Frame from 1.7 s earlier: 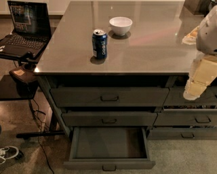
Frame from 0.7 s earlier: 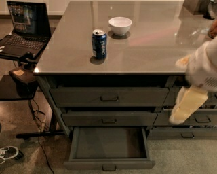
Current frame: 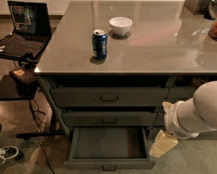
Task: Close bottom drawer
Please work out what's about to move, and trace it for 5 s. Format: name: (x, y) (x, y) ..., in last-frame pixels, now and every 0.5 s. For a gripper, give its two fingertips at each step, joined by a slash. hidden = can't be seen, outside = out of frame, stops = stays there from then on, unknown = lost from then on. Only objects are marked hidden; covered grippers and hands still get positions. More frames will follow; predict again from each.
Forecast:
white robot gripper with yellow fingers: (163, 103)/(153, 155) (157, 113)/(144, 162) (135, 136)/(125, 173) (129, 162)/(122, 173) (126, 170)/(120, 173) (146, 163)/(139, 173) (152, 163)/(146, 173) (153, 163)/(146, 173) (151, 162)/(143, 173) (149, 162)/(140, 173) (146, 164)/(136, 173)

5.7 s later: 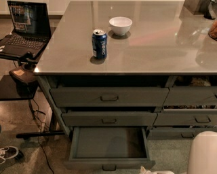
dark gray drawer with black handle: (110, 148) (110, 146) (110, 145) (110, 138) (110, 137) (110, 133) (110, 131) (110, 129) (110, 128) stops
white robot gripper with yellow fingers: (142, 167)/(131, 173) (137, 166)/(126, 173) (133, 165)/(121, 173) (122, 154)/(107, 173) (120, 152)/(104, 173) (117, 147)/(103, 171) (116, 145)/(103, 171) (117, 140)/(104, 164) (119, 135)/(105, 158) (121, 136)/(107, 158) (127, 136)/(112, 157)

